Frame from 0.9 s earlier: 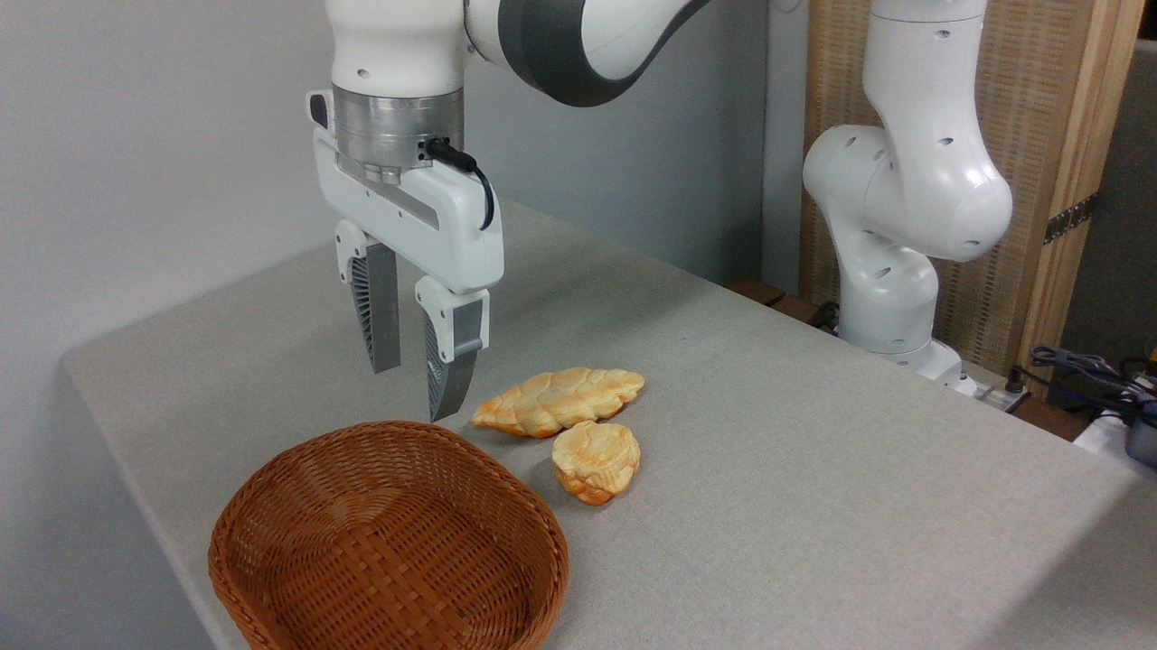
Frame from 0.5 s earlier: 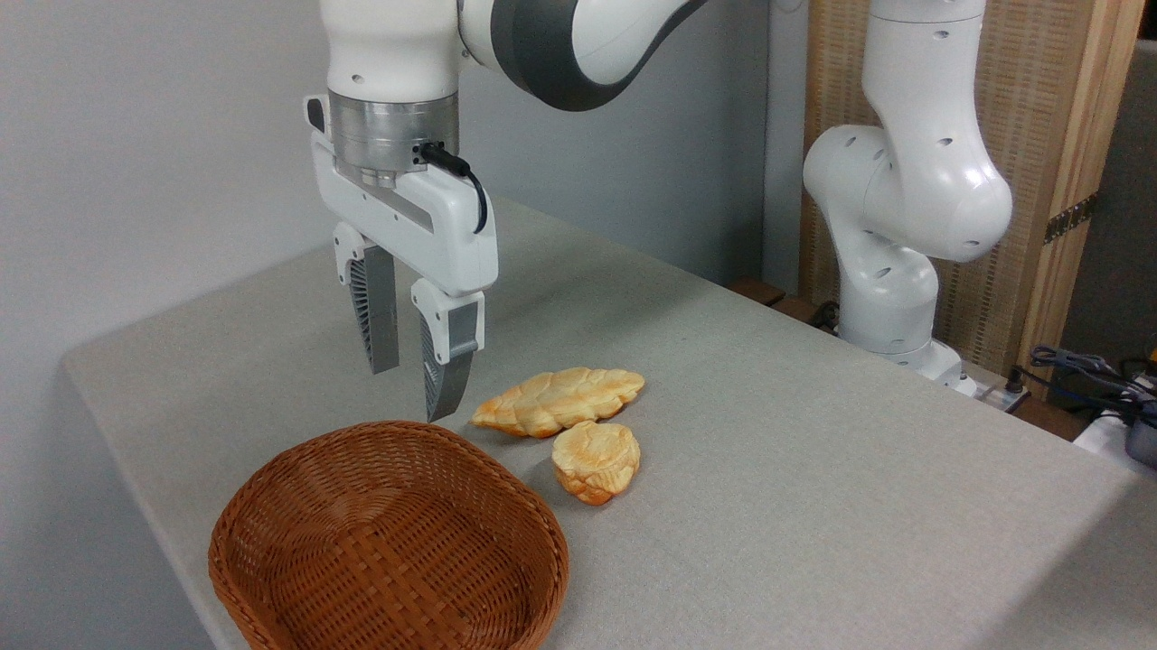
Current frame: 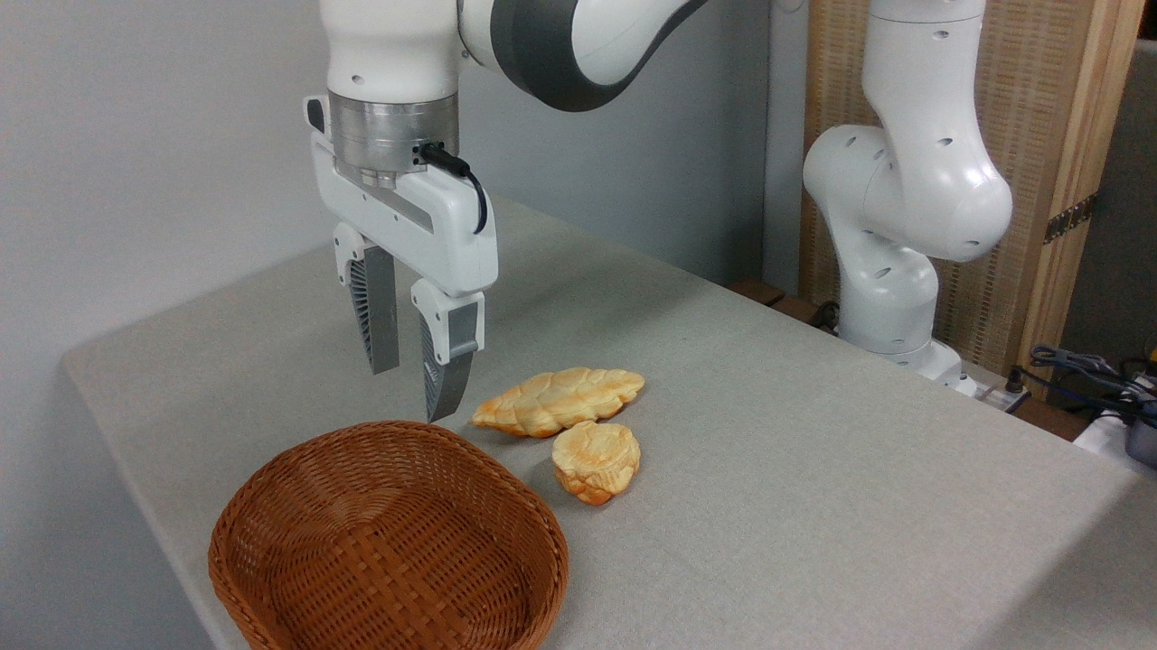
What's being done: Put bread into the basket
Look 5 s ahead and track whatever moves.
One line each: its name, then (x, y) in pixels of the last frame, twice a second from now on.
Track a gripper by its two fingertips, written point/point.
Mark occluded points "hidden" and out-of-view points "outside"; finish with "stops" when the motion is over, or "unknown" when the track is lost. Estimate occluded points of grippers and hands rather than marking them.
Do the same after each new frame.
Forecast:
round bread roll: (595, 462) (595, 462) (595, 462) (596, 462) (596, 462) (590, 451) (583, 438) (582, 436) (556, 426) (472, 390) (410, 435)
white two-finger gripper: (385, 370)/(441, 417) (385, 370)/(441, 417) (407, 371)/(466, 417) (462, 392)/(522, 439) (538, 423)/(595, 473) (564, 435)/(615, 485) (556, 431)/(605, 481) (556, 433)/(591, 470) (531, 419)/(560, 450) (446, 381)/(475, 413) (387, 426)/(414, 460)

